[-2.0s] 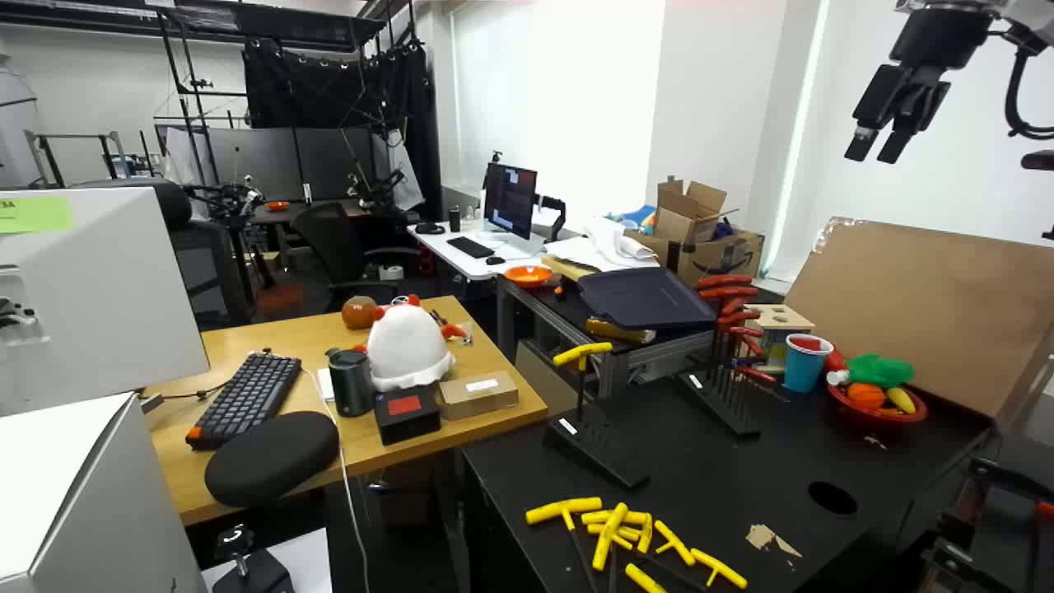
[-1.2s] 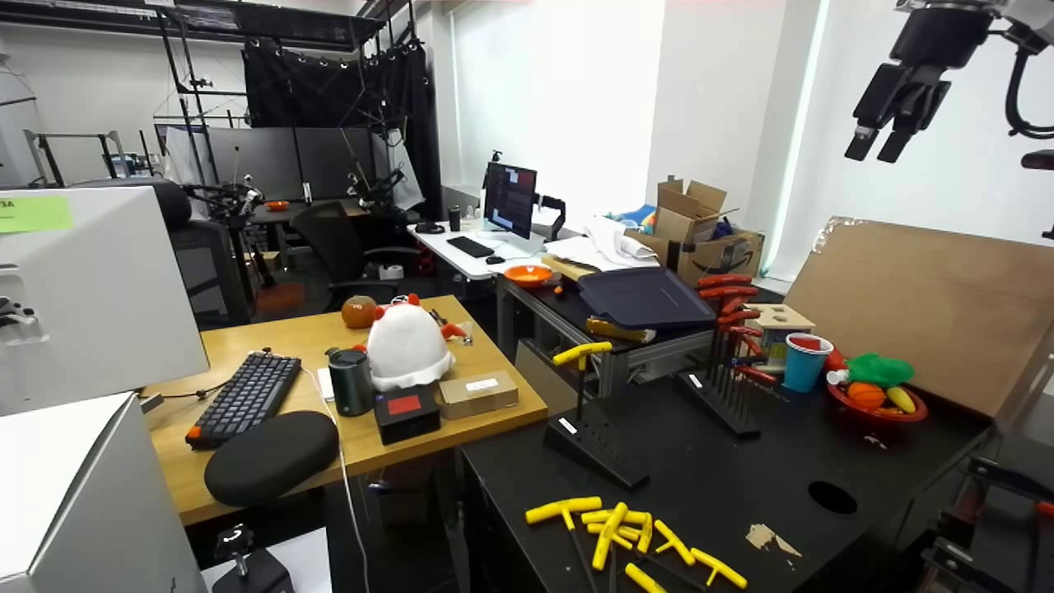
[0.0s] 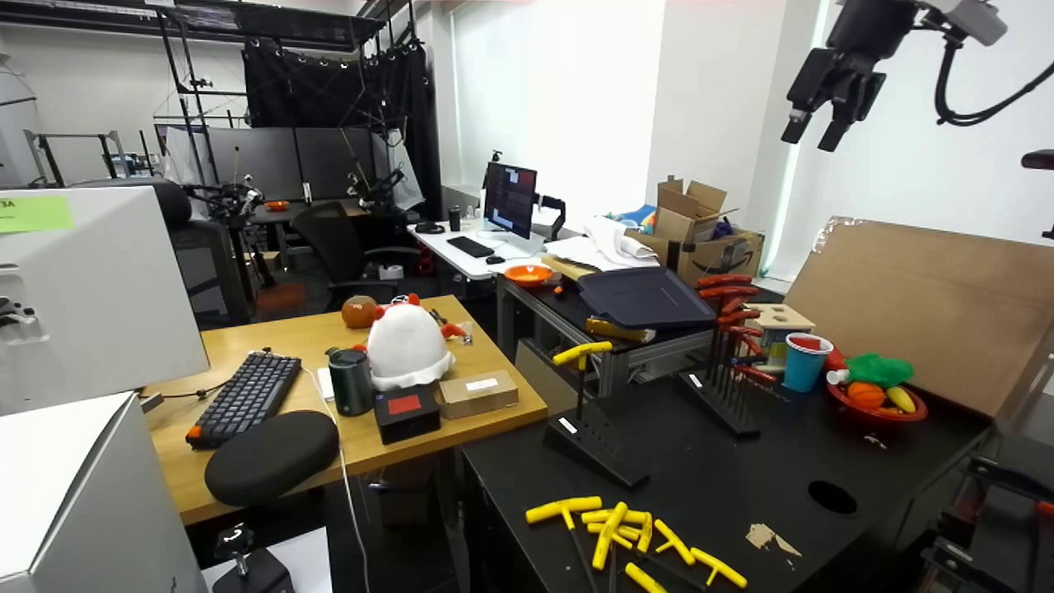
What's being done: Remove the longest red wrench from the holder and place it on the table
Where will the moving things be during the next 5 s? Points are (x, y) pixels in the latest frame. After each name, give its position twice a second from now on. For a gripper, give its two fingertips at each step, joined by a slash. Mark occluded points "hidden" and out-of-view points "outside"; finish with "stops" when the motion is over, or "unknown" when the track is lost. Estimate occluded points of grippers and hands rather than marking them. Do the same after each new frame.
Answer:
gripper: (823, 150)/(791, 143) (753, 167)/(712, 159) (740, 176)/(697, 169) (736, 200)/(693, 192) (738, 229)/(695, 223) (742, 257)/(699, 251) (737, 259)/(694, 251) (744, 261)/(702, 251) (738, 272)/(699, 260) (742, 274)/(708, 260) (749, 277)/(716, 263)

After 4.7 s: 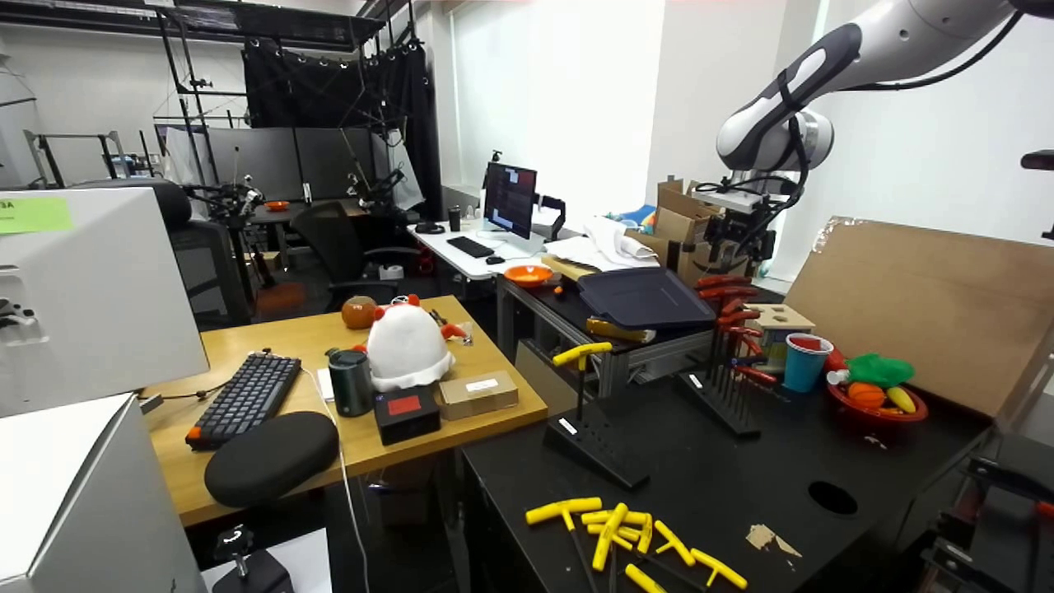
gripper: (748, 275)/(715, 261) (748, 280)/(715, 266) (750, 280)/(716, 268) (750, 280)/(715, 268) (746, 286)/(712, 274) (745, 289)/(714, 278) (731, 285)/(719, 281) (726, 285)/(718, 282) (720, 285)/(711, 282) (713, 285)/(704, 282) (710, 283)/(700, 281)

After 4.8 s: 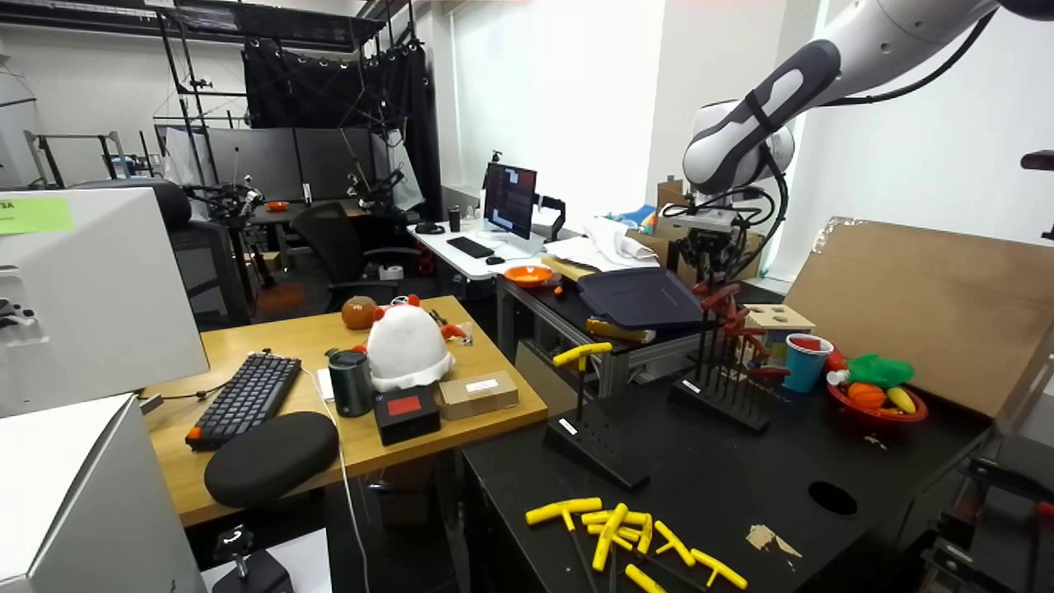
longest red T-handle wrench: (702, 323) (699, 321) (697, 319) (694, 309) (690, 293) (686, 287) (685, 289) (686, 296) (692, 310) (706, 316) (719, 315)
gripper: (711, 284)/(701, 282) (708, 280)/(698, 277) (707, 277)/(696, 275) (707, 270)/(696, 267) (703, 252)/(693, 250) (699, 246)/(688, 244) (697, 249)/(686, 248) (695, 252)/(683, 251) (701, 272)/(690, 271) (713, 272)/(701, 271) (725, 273)/(713, 274)

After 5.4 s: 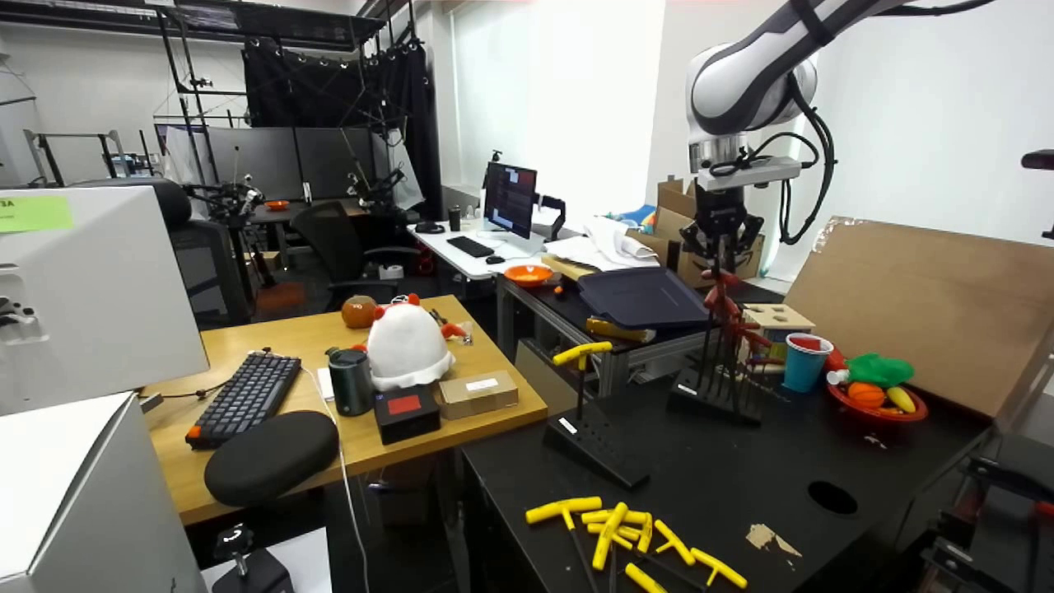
longest red T-handle wrench: (726, 320) (737, 336) (738, 345) (737, 353) (739, 362) (734, 361) (720, 355) (722, 351) (724, 347) (732, 356) (738, 373)
gripper: (728, 277)/(716, 279) (735, 284)/(722, 286) (726, 293)/(714, 297) (721, 302)/(710, 306) (717, 308)/(707, 313) (712, 312)/(701, 317) (692, 298)/(682, 302) (689, 272)/(679, 276) (698, 287)/(688, 291) (711, 303)/(701, 307) (719, 322)/(708, 326)

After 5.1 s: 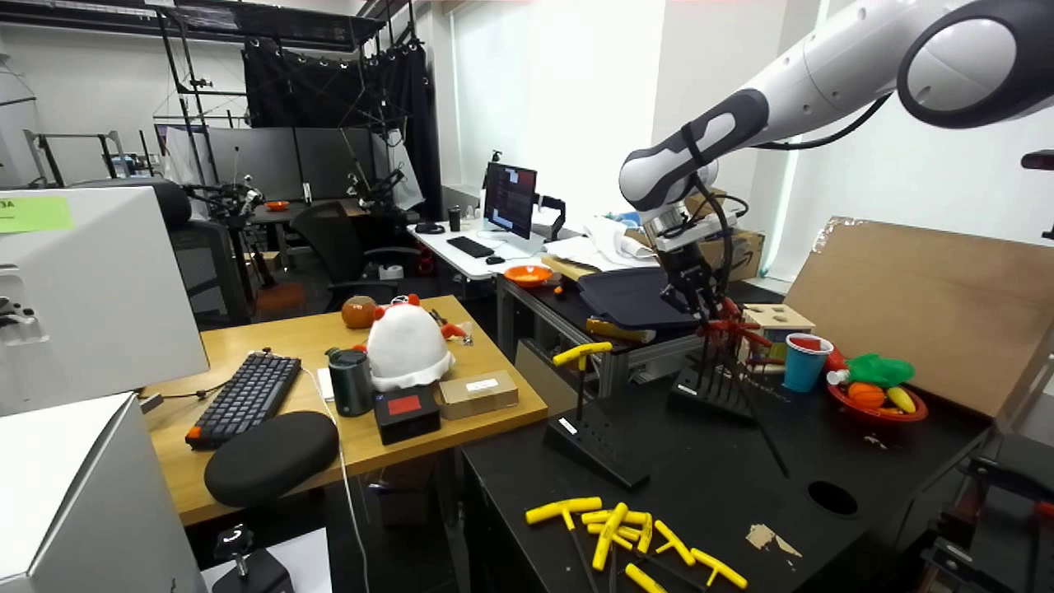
longest red T-handle wrench: (738, 377) (735, 382) (739, 387) (746, 393) (747, 396) (735, 394) (742, 393) (749, 392) (763, 394) (781, 400) (794, 413)
gripper: (718, 325)/(708, 329) (711, 329)/(701, 334) (715, 336)/(705, 340) (721, 343)/(711, 347) (723, 345)/(713, 350) (708, 341)/(698, 346) (710, 340)/(700, 346) (720, 344)/(710, 349) (733, 342)/(723, 348) (744, 346)/(735, 353) (751, 358)/(742, 365)

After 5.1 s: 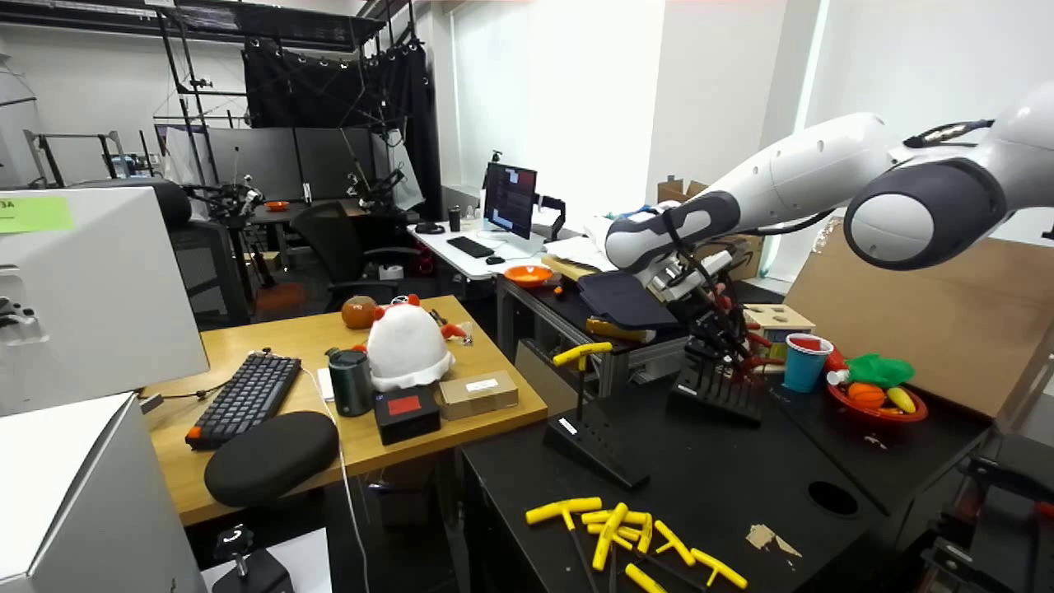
longest red T-handle wrench: (797, 417) (815, 435) (815, 433) (798, 444) (785, 451) (779, 455) (776, 458) (780, 461) (796, 453) (789, 440) (777, 426)
gripper: (752, 364)/(743, 371) (760, 382)/(753, 389) (764, 382)/(756, 390) (754, 391)/(746, 398) (735, 397)/(727, 403) (731, 398)/(723, 404) (730, 402)/(722, 408) (738, 405)/(730, 411) (748, 397)/(741, 404) (758, 374)/(752, 383) (732, 374)/(726, 382)

